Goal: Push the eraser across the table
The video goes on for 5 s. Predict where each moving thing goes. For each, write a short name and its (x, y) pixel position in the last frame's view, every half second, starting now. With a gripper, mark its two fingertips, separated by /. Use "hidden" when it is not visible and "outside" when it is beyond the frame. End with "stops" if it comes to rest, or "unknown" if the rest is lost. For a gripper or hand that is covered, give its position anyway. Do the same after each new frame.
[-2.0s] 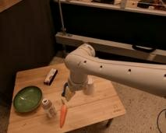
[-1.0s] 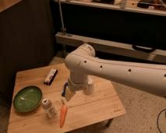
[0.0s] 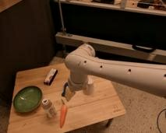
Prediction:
robot's right gripper: (83, 92)/(67, 100) (85, 83)/(69, 92) (81, 66)/(68, 74) (67, 56)/(56, 65) (66, 54)/(61, 58) (65, 56)/(64, 57) (65, 58)/(64, 59) (64, 62)/(63, 63) (63, 60)/(62, 61) (61, 66)/(61, 67) (59, 72)/(58, 73)

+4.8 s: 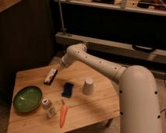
robot's right gripper: (60, 69)/(59, 70) (58, 74)/(57, 75) (55, 74)/(55, 75) (59, 75)/(58, 76) (59, 74)/(59, 74) (57, 73)/(56, 74) (54, 74)/(53, 75) (54, 72)/(54, 73) (57, 72)/(56, 73) (57, 74)/(56, 75) (56, 75)/(55, 76)

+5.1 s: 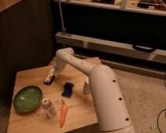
black and white eraser: (51, 77) (49, 77) (45, 77) (41, 76) (37, 77) (34, 77) (31, 77) stops
robot's right gripper: (56, 75)/(55, 76) (54, 76)/(54, 77) (51, 75)/(50, 76) (46, 75)/(45, 76) (39, 76)/(39, 77) (36, 78)/(36, 78) (32, 76)/(32, 77) (34, 74)/(34, 75) (47, 70)/(47, 71) (46, 73)/(46, 74) (39, 72)/(39, 73)

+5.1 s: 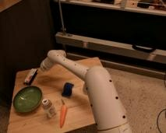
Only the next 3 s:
black and white eraser: (31, 77) (31, 77) (31, 77) (31, 77) (30, 77) (29, 77) (27, 77)
robot's right gripper: (39, 72)/(38, 73) (36, 74)/(36, 75) (35, 75)/(34, 76) (34, 76)/(34, 77) (35, 77)/(34, 78) (34, 77)/(33, 78) (32, 77)/(31, 78)

